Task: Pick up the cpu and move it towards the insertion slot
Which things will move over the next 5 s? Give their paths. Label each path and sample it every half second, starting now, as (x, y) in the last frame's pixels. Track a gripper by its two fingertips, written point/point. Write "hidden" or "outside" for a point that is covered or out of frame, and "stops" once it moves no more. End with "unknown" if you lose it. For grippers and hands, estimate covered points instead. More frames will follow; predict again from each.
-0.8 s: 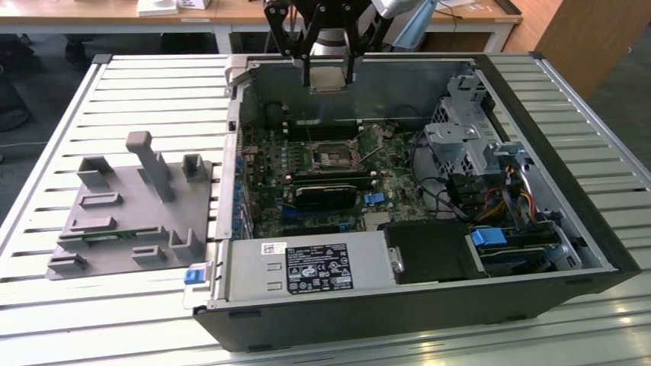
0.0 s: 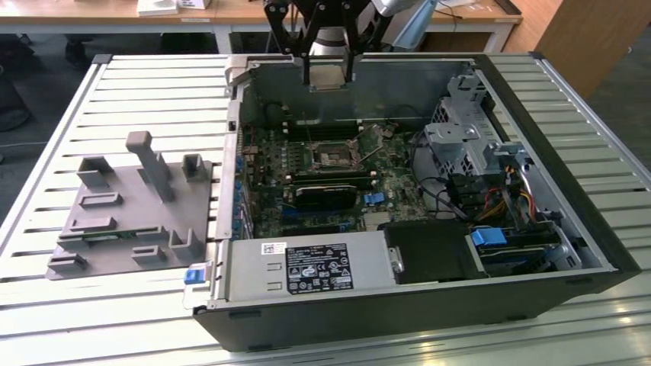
square silver CPU: (327, 77) (326, 75) (326, 73) (326, 71) (325, 69) (326, 67) (331, 67) (335, 66) (337, 64) (340, 63) (341, 60)
gripper: (343, 88)/(308, 90) (343, 87)/(308, 89) (342, 85)/(308, 88) (342, 83)/(307, 85) (340, 80)/(307, 82) (341, 78)/(307, 80) (345, 78)/(312, 80) (354, 78)/(322, 80) (356, 77)/(324, 79) (355, 73)/(323, 75) (354, 70)/(323, 72)

